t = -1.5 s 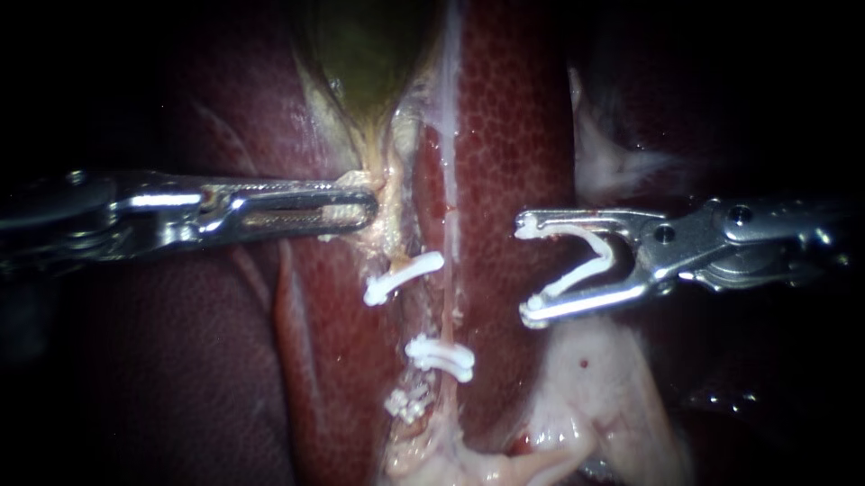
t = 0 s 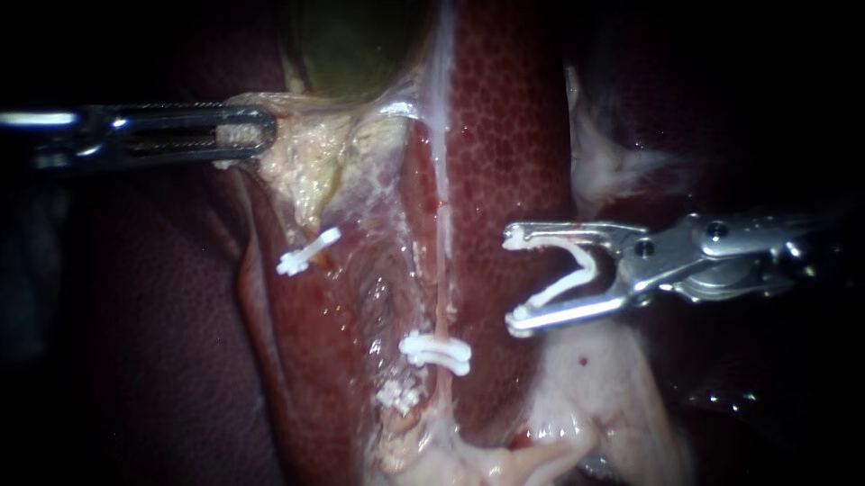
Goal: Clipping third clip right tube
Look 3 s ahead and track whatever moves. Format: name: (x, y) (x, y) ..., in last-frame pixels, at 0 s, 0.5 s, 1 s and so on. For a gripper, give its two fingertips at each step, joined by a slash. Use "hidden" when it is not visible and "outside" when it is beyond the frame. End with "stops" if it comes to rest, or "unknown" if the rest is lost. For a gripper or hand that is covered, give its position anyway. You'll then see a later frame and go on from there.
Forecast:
white surgical clip: (554, 271) (506, 300) (480, 305) (458, 312) (436, 312) (430, 312) (428, 312)
right gripper: (504, 234)/(508, 327) (469, 267)/(464, 343) (445, 274)/(439, 344) (422, 285)/(416, 351) (398, 285)/(392, 350) (391, 298)/(387, 338) (388, 312)/(387, 327)

